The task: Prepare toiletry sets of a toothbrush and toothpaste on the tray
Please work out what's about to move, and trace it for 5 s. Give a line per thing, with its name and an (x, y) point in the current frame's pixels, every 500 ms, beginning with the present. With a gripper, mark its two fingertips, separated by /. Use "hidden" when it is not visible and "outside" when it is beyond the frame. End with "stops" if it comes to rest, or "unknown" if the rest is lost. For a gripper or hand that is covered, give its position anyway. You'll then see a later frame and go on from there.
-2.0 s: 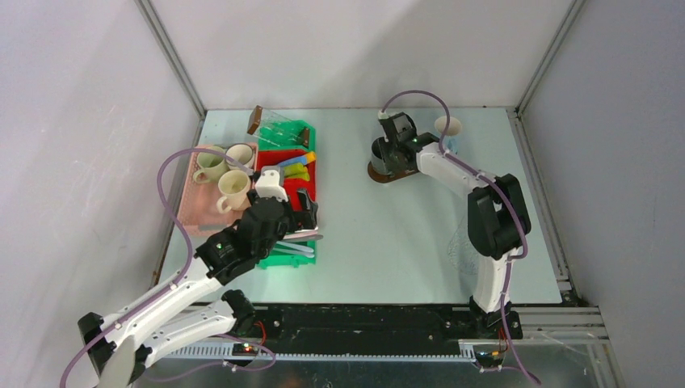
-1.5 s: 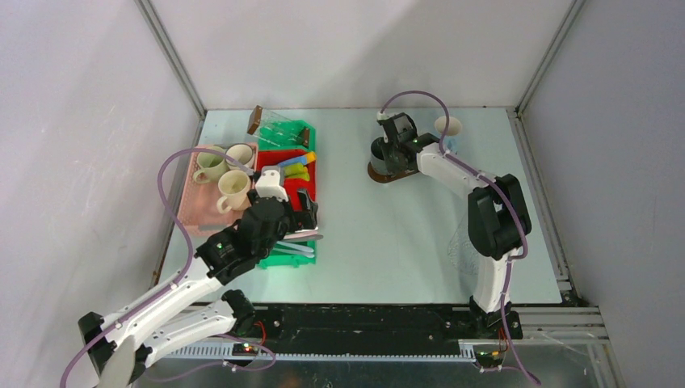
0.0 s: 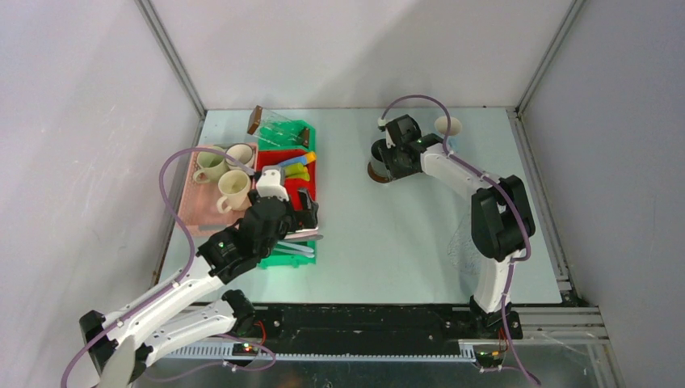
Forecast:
clear textured oval tray: (477, 233) (477, 233) (477, 233) (477, 233) (477, 234) (475, 234) (470, 228) (464, 222) (463, 222) (453, 229) (420, 246)
robot's left gripper: (283, 204)/(315, 203) (286, 202)/(317, 201) (292, 203)/(321, 206) (287, 198)/(316, 199) (280, 197)/(309, 197) (278, 198)/(306, 198) (276, 198)/(305, 197) (275, 200)/(304, 199) (273, 201)/(302, 199) (273, 201)/(301, 199) (268, 199)/(297, 197)
robot's right gripper: (392, 176)/(402, 173) (394, 156)/(414, 150) (441, 136)/(475, 140) (486, 176)/(517, 195) (481, 239)/(502, 264) (458, 240)/(479, 265) (429, 223)/(452, 244) (480, 171)/(500, 193) (487, 166)/(506, 186) (480, 179)/(498, 200) (445, 205)/(464, 229)

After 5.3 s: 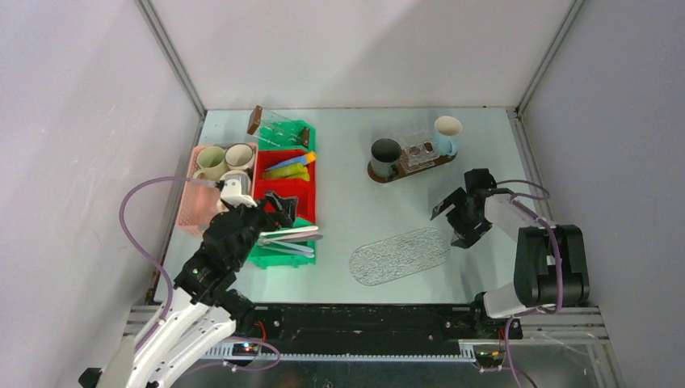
cream yellow mug: (233, 191) (233, 191) hidden (233, 191) (233, 191) (234, 189) (234, 187) (233, 168) (290, 189) (338, 214) (362, 225)
robot's left gripper: (267, 199)/(295, 197) (261, 200)/(291, 196) (230, 186)/(261, 176) (204, 176)/(231, 167) (210, 189)/(230, 183) (221, 187)/(224, 186) (219, 186)/(219, 186) (216, 170)/(216, 170) (272, 189)/(272, 189) (326, 213)/(326, 213) (344, 219)/(344, 219)
robot's right gripper: (434, 219)/(453, 242) (426, 218)/(455, 232) (405, 201)/(437, 202) (401, 192)/(435, 187) (405, 189)/(438, 184) (412, 193)/(447, 189) (425, 192)/(461, 189) (422, 185)/(458, 180) (405, 194)/(440, 186) (384, 209)/(416, 200) (370, 213)/(399, 209)

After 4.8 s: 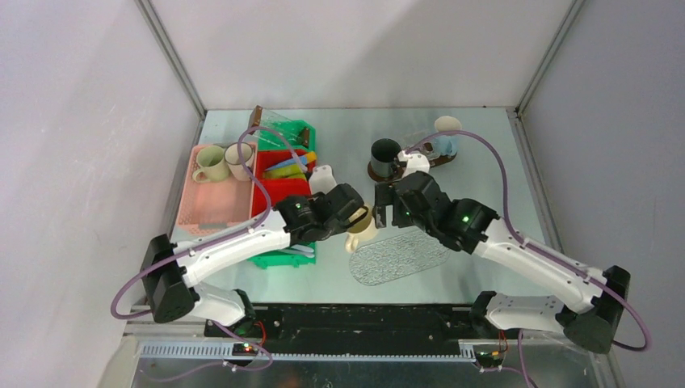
cream yellow mug: (361, 225) (366, 224) (378, 228) (405, 230) (430, 241) stops
robot's left gripper: (342, 220)/(342, 220) (348, 218)/(348, 218) (352, 213)/(366, 211) (321, 206)/(350, 202) (297, 205)/(329, 206) (295, 202)/(327, 203) (293, 201)/(325, 202) (293, 200)/(325, 202) (297, 199)/(329, 201) (293, 189)/(325, 190) (256, 161)/(288, 153)
robot's right gripper: (374, 211)/(405, 206) (367, 214)/(391, 211) (392, 217)/(395, 217) (424, 218)/(426, 217) (448, 228)/(450, 227) (448, 231)/(450, 229) (443, 228)/(445, 227) (439, 229)/(441, 227) (432, 229)/(440, 219) (435, 203)/(461, 180) (458, 183)/(496, 178)

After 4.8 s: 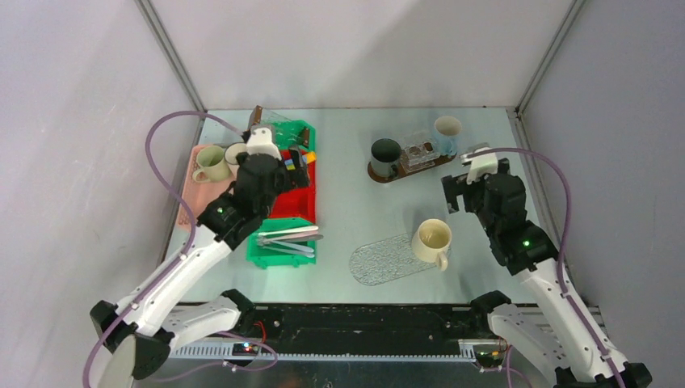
white mug with black rim and handle: (240, 160) (240, 160) (240, 160) (240, 160) (239, 162) (244, 161) (276, 168) (326, 194) (350, 205) (357, 209) (362, 212)
robot's left gripper: (271, 168)/(304, 164) (230, 157)/(257, 143) (219, 163)/(236, 148) (226, 164)/(235, 155) (228, 165)/(228, 165) (221, 160)/(221, 160) (257, 164)/(257, 164) (311, 192)/(311, 192) (334, 201)/(334, 201) (342, 204)/(342, 204) (344, 203)/(347, 203)
robot's right gripper: (451, 187)/(487, 176) (464, 187)/(502, 187) (473, 191)/(512, 192) (480, 197)/(519, 200) (479, 200)/(517, 205) (471, 196)/(509, 201) (451, 193)/(486, 195) (418, 199)/(453, 194) (379, 202)/(408, 196) (368, 200)/(387, 197) (376, 201)/(377, 201)

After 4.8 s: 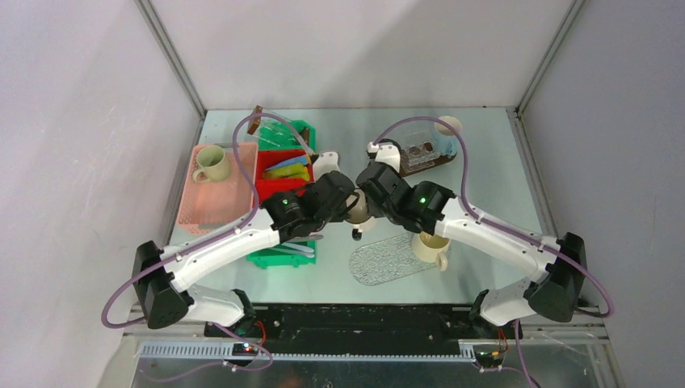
white mug with black rim and handle: (359, 210) (369, 215) (377, 226) (385, 239) (391, 250) (395, 250) (397, 250) stops
robot's left gripper: (344, 205)/(344, 205) (334, 192)/(357, 190) (274, 180)/(303, 170) (242, 182)/(270, 169) (240, 185)/(267, 172) stops
robot's right gripper: (370, 201)/(378, 200) (387, 204)/(387, 204) (397, 217)/(397, 217) (402, 234)/(402, 234) (398, 238)/(408, 232) (394, 231)/(410, 223) (379, 243)/(390, 236) (380, 246)/(382, 245) (387, 250)/(388, 250) stops

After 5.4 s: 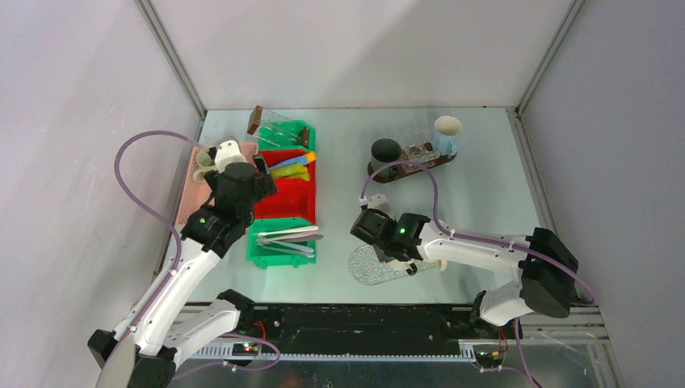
pale green mug: (211, 164) (211, 164) hidden (214, 166) (214, 166) (213, 171) (215, 170) (242, 175) (289, 210) (328, 235) (352, 249)
robot's left gripper: (236, 185)/(266, 175) (233, 179)/(263, 169) (213, 167)/(243, 159) (197, 150)/(222, 146) (209, 164)/(228, 162) (222, 163)/(223, 162) (221, 153)/(221, 153) (247, 157)/(247, 157) (292, 194)/(292, 194) (347, 221)/(347, 221) (369, 235)/(369, 235)
robot's right gripper: (387, 250)/(389, 249) (383, 250)/(394, 245) (381, 232)/(408, 220) (401, 209)/(431, 201) (413, 208)/(442, 201) (418, 212)/(448, 206) (425, 214)/(456, 210) (435, 214)/(467, 211) (441, 215)/(473, 212) (446, 216)/(479, 212) (449, 220)/(483, 216)

